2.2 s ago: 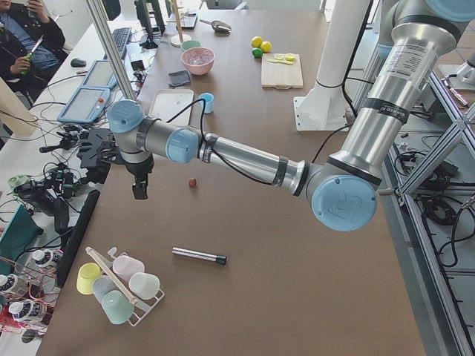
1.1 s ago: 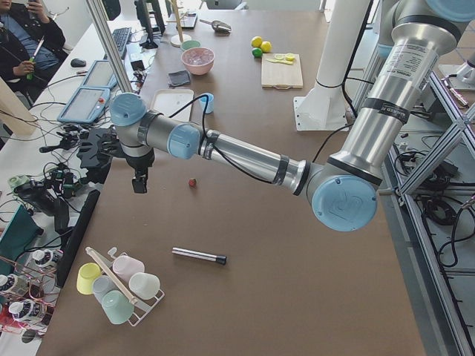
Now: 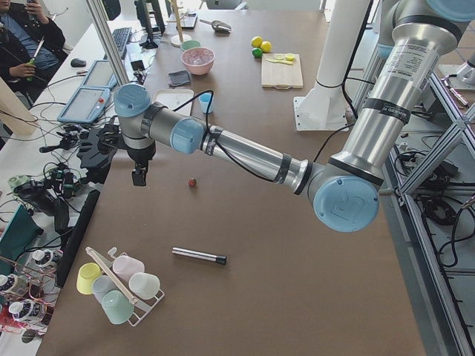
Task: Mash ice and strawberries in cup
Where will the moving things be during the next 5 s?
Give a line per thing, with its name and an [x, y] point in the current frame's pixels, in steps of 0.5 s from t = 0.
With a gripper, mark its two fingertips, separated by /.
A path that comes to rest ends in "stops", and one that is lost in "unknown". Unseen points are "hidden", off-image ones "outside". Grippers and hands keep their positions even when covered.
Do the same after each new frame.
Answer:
robot's left gripper: [143, 184]/[149, 161] [147, 183]/[153, 160] [148, 185]/[155, 161] [148, 184]/[154, 161] [148, 185]/[154, 161] [147, 185]/[153, 161] [146, 185]/[153, 162] [147, 186]/[153, 162] [147, 186]/[153, 163] [147, 189]/[153, 165] [145, 195]/[151, 171]
robot's right gripper: [216, 2]/outside [216, 2]/outside [210, 9]/[209, 2] [203, 24]/[199, 16] [197, 41]/[191, 32] [197, 52]/[192, 43] [200, 56]/[194, 48] [201, 59]/[196, 52] stops

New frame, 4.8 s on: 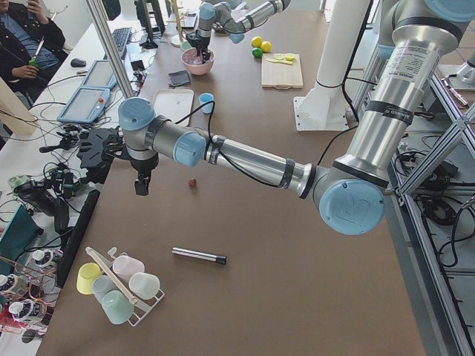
clear ice cube: [203, 62] [203, 62] [202, 62] [199, 58] [196, 53] [195, 54] [197, 65] [199, 75] [201, 84] [202, 89] [200, 91]
robot's left gripper: [146, 193]/[152, 169] [144, 196]/[151, 172] [145, 195]/[152, 172] [147, 195]/[153, 172] [146, 193]/[153, 170] [145, 190]/[152, 167] [144, 186]/[152, 163] [147, 185]/[155, 162] [149, 183]/[157, 161] [151, 186]/[158, 163] [152, 189]/[160, 166]
robot's right gripper: [202, 61]/[197, 55] [202, 61]/[196, 54] [201, 61]/[196, 55] [199, 60]/[197, 57] [196, 55]/[194, 53] [191, 47]/[189, 44] [189, 54]/[188, 51] [194, 71]/[193, 68] [203, 84]/[201, 80] [201, 88]/[200, 85] [199, 89]/[198, 86]

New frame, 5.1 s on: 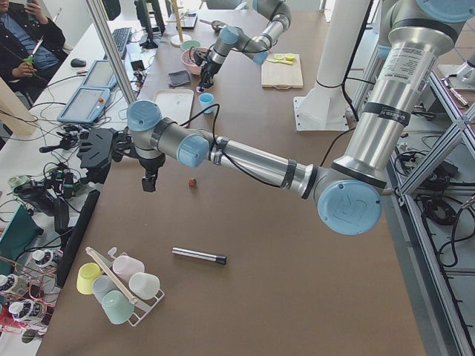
robot's left gripper: [153, 189]/[160, 167] [153, 190]/[160, 168] [153, 189]/[161, 167] [152, 186]/[160, 164] [151, 180]/[159, 158] [151, 175]/[160, 153] [151, 172]/[160, 150] [150, 169]/[160, 148] stops
robot's right gripper: [199, 90]/[198, 86] [200, 92]/[199, 88] [203, 93]/[199, 83] [200, 81]/[196, 71] [195, 60]/[192, 52] [196, 54]/[194, 44] [197, 54]/[195, 44] [196, 55]/[194, 46] [194, 56]/[194, 46] [192, 59]/[193, 49] [192, 61]/[193, 51]

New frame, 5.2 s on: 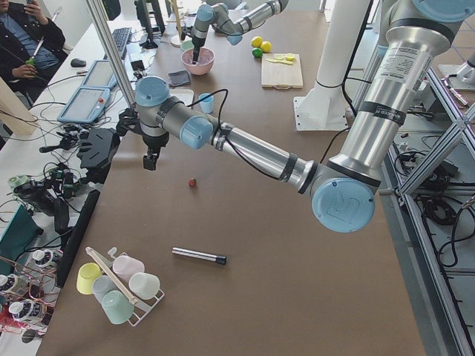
robot's right gripper: [193, 62]/[194, 52] [193, 63]/[194, 53] [193, 62]/[194, 56] [193, 61]/[193, 57] [192, 57]/[192, 57] [192, 60]/[193, 53] [194, 63]/[195, 52] [195, 65]/[196, 56] [194, 62]/[195, 59] [192, 57]/[193, 54] [190, 52]/[190, 50]

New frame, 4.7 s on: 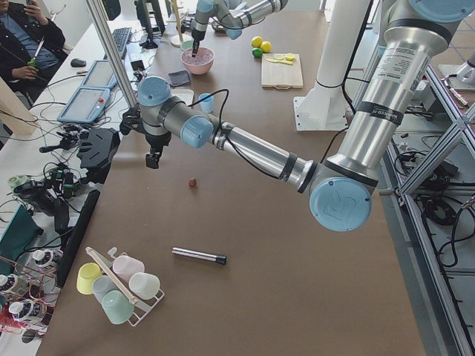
clear ice cube: [194, 56] [188, 56] [188, 63] [191, 76] [194, 86] [198, 89] [201, 92] hidden hidden hidden hidden
robot's right gripper: [192, 55]/[192, 52] [188, 52]/[188, 49] [185, 61]/[184, 59] [190, 76]/[189, 73] [195, 89]/[194, 85] [198, 92]/[196, 89] [201, 93]/[199, 90] [203, 94]/[201, 91] [205, 95]/[201, 86] [202, 87]/[196, 77] [192, 68]/[189, 60]

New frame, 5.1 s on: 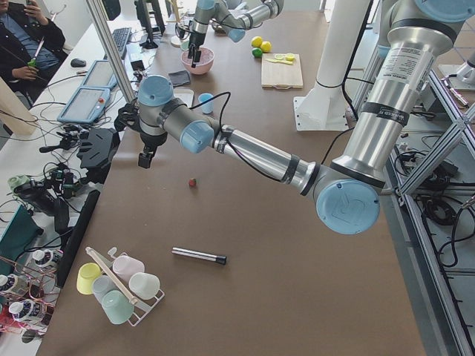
robot's right gripper: [192, 66]/[188, 58] [195, 59]/[192, 50] [200, 52]/[198, 43] [206, 56]/[201, 48] [203, 60]/[198, 52] [202, 61]/[197, 53] [203, 62]/[198, 53] [204, 62]/[200, 54] [204, 61]/[202, 57] [202, 58]/[202, 58] [201, 55]/[201, 55]

